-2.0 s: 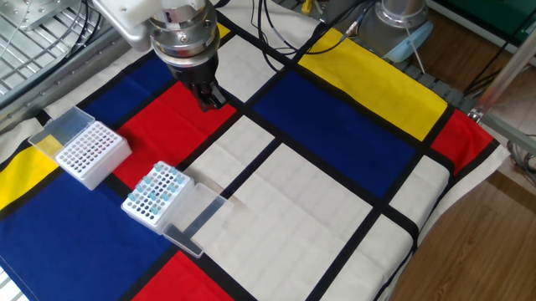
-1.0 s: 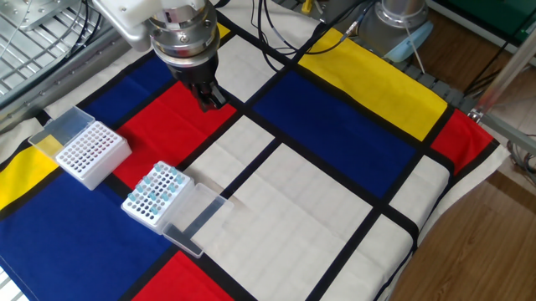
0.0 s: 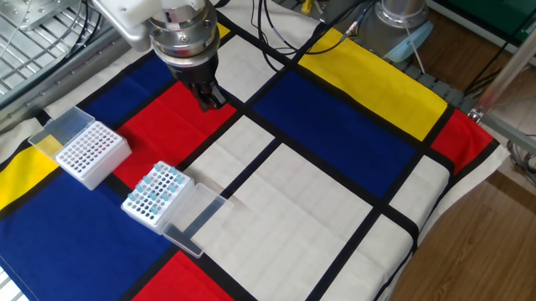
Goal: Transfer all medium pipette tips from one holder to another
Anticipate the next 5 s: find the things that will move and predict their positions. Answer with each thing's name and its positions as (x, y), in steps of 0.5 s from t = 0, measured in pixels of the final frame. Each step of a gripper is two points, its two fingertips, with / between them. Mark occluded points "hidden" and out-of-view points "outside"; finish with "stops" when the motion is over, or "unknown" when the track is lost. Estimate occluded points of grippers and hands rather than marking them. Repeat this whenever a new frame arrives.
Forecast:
black two-finger gripper: (202, 110)/(205, 112) (202, 110)/(205, 112) (202, 110)/(205, 112) (202, 110)/(205, 112) (202, 110)/(205, 112) (202, 111)/(205, 113) (201, 108)/(205, 111) (192, 94)/(205, 103) (178, 89)/(209, 110) (166, 97)/(198, 120) (152, 89)/(184, 112)

